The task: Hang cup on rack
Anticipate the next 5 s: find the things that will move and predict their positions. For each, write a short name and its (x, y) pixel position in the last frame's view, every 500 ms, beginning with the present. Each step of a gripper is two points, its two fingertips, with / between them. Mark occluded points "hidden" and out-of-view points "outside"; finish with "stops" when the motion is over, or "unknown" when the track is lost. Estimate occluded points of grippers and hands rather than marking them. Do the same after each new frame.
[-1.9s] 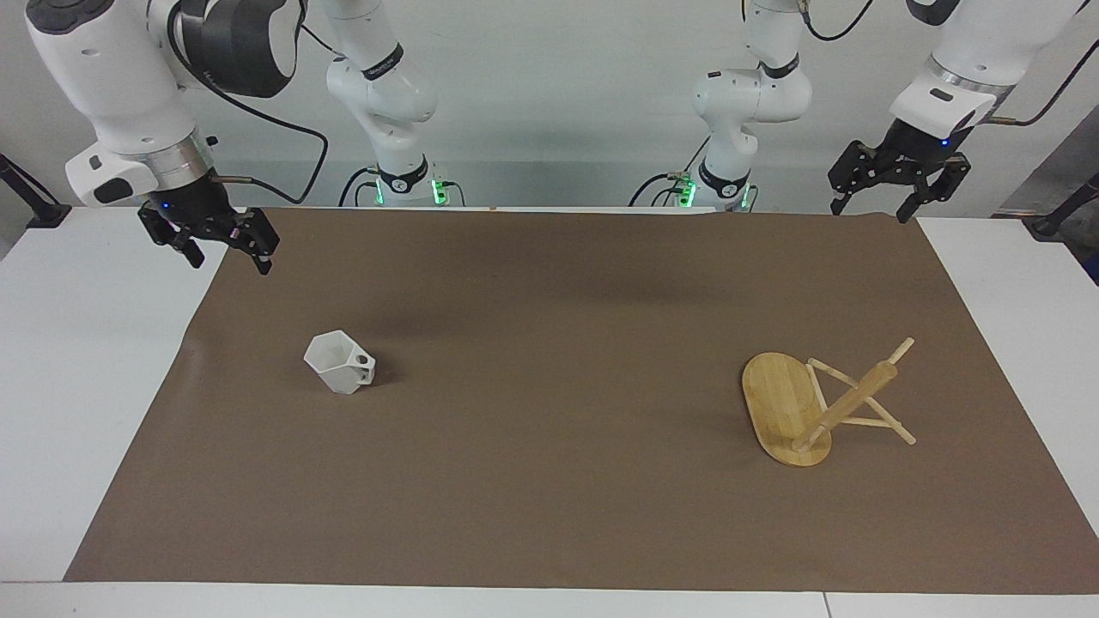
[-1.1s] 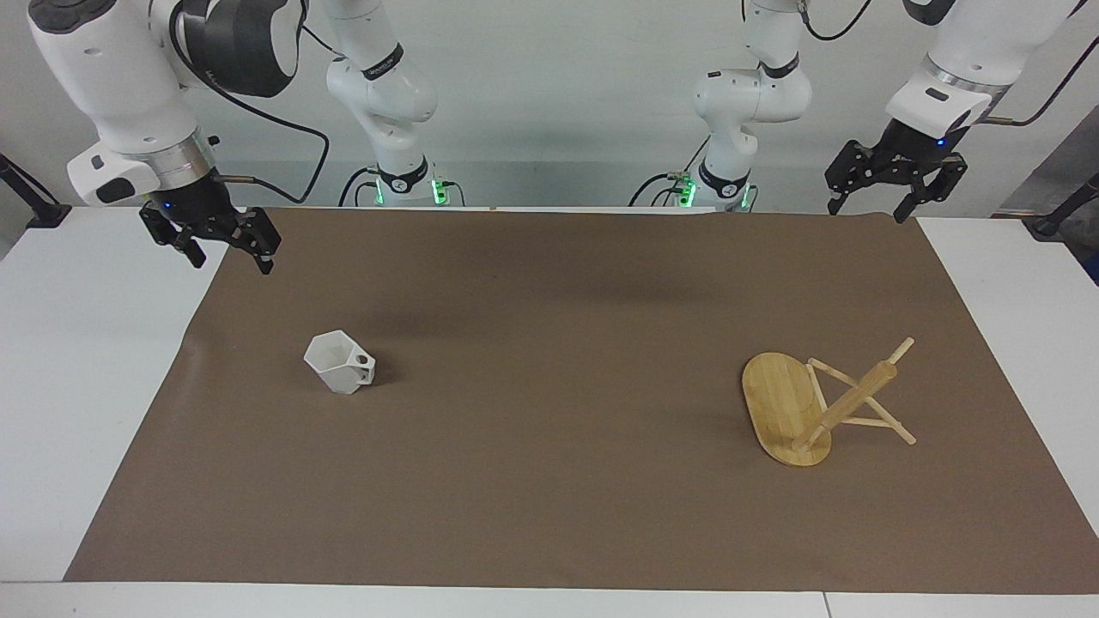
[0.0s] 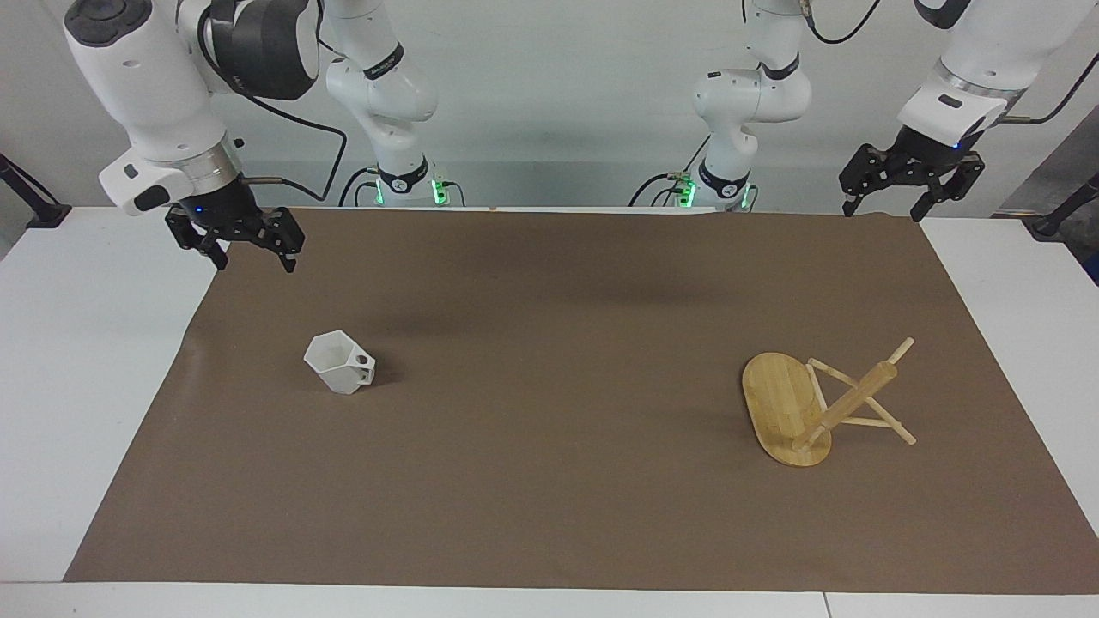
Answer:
white faceted cup: (340, 362) (340, 362) (340, 362) (340, 362) (340, 362) (343, 362) (346, 362) (352, 358) (351, 298) (405, 220) (450, 192)
robot's left gripper: (852, 211)/(915, 215) (853, 204)/(916, 208) (844, 195)/(908, 200) (844, 193)/(908, 197) (843, 193)/(908, 198) (837, 196)/(901, 201) (839, 196)/(902, 201) (839, 196)/(903, 201) (837, 196)/(900, 201) (816, 204)/(872, 207) (792, 211)/(828, 203)
robot's right gripper: (226, 266)/(289, 268) (232, 290)/(295, 292) (260, 332)/(316, 333) (281, 352)/(332, 354) (283, 366)/(332, 369) (307, 370)/(332, 371) (323, 370)/(326, 370) (329, 359)/(332, 359) (314, 311)/(318, 310) (377, 230)/(380, 228) (471, 218)/(474, 215)

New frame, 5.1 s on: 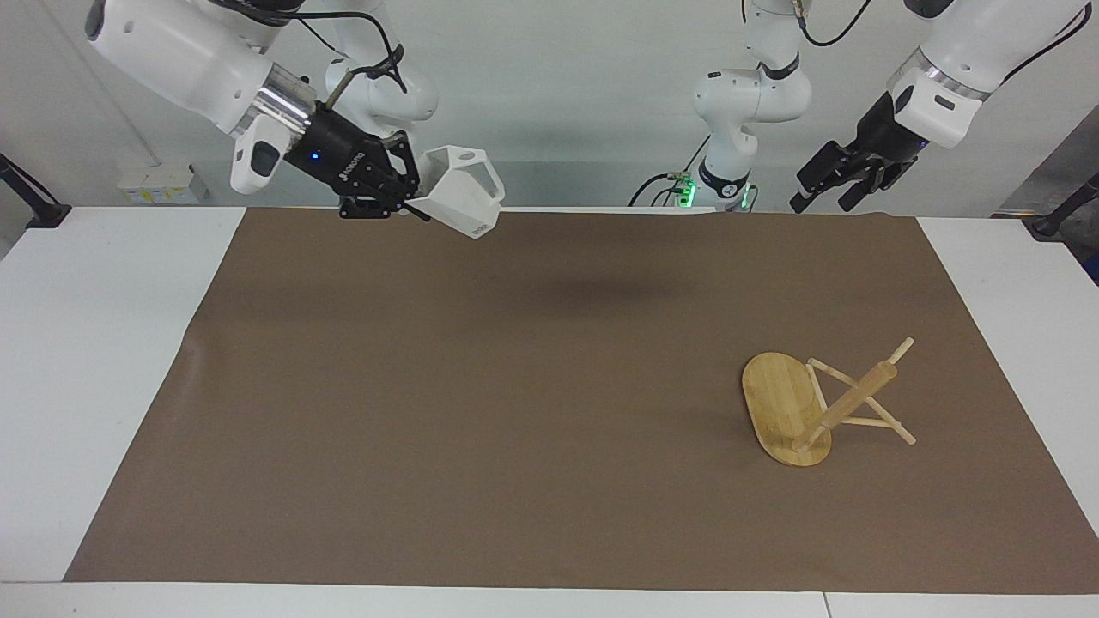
white faceted cup: (457, 191) (576, 201) (660, 209) (680, 213) (680, 213) (680, 213) (679, 213) (676, 213) (673, 217) (678, 243) (694, 279)
robot's left gripper: (788, 212)/(818, 201) (773, 234)/(770, 200) (737, 245)/(719, 196) (710, 255)/(693, 204) (700, 257)/(684, 206) (698, 257)/(681, 205) (692, 256)/(678, 216) (688, 255)/(673, 215) (688, 257)/(674, 217) (705, 287)/(682, 247) (740, 313)/(707, 278)
robot's right gripper: (494, 218)/(497, 215) (560, 217)/(563, 214) (635, 228)/(638, 226) (645, 233)/(648, 230) (646, 231)/(649, 229) (646, 231)/(649, 229) (644, 231)/(647, 229) (643, 234)/(656, 225) (619, 242)/(665, 212) (563, 267)/(613, 239) (417, 264)/(472, 250)

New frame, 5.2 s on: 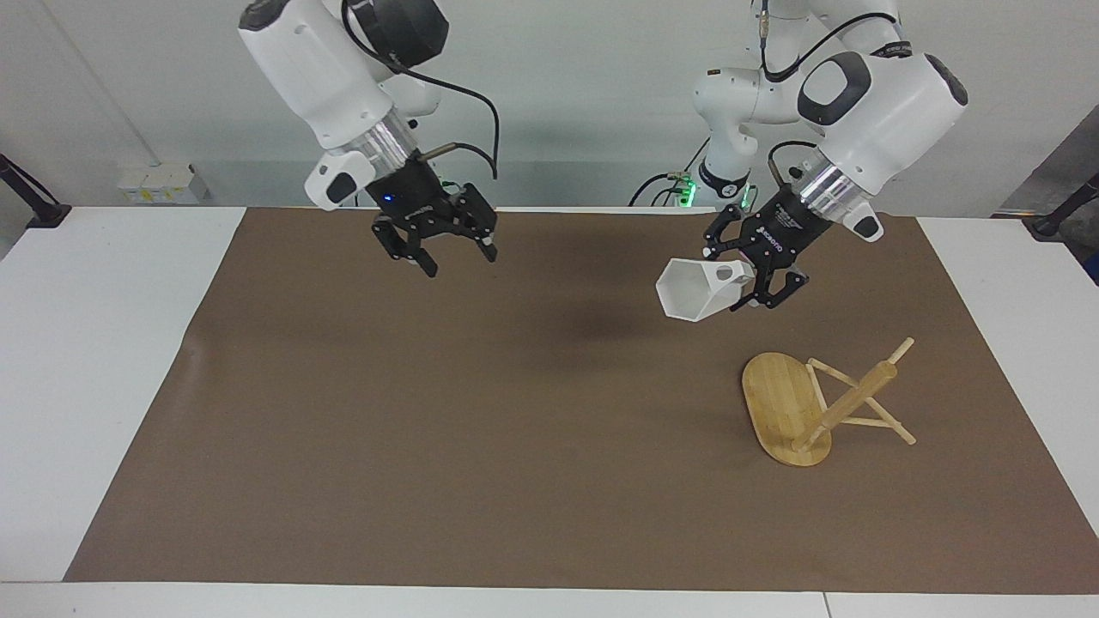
white faceted cup: (701, 288) (740, 336) (759, 354) (784, 372) (792, 378) (807, 382) (819, 399) stops
robot's left gripper: (756, 322)/(721, 288) (772, 351)/(735, 321) (793, 366)/(754, 339) (812, 377)/(770, 354) (817, 379)/(774, 359) (824, 379)/(782, 361) (841, 380)/(792, 359) (839, 364)/(786, 341) (838, 326)/(784, 296) (825, 304)/(782, 265) (790, 280)/(781, 240)
robot's right gripper: (353, 248)/(413, 238) (243, 253)/(309, 253) (222, 257)/(285, 261) (227, 247)/(289, 250) (215, 233)/(276, 236) (207, 234)/(268, 236) (208, 234)/(269, 237) stops

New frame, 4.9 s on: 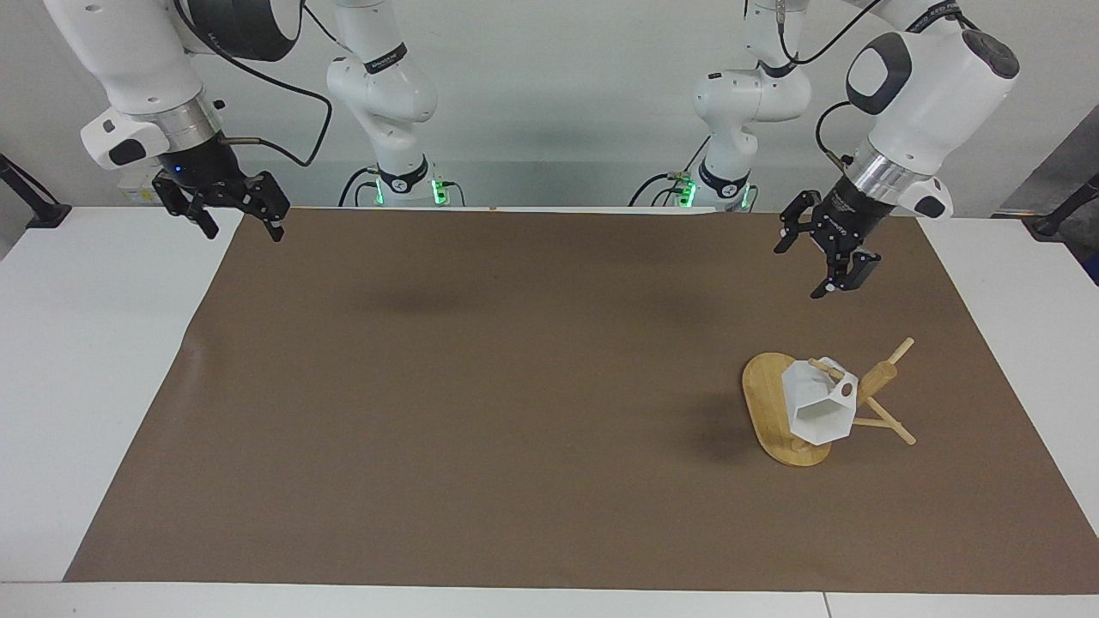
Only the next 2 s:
robot's left gripper: (795, 282)/(781, 241) (777, 269)/(798, 241) (830, 246)/(878, 242) (880, 218)/(941, 218) (872, 215)/(933, 215)

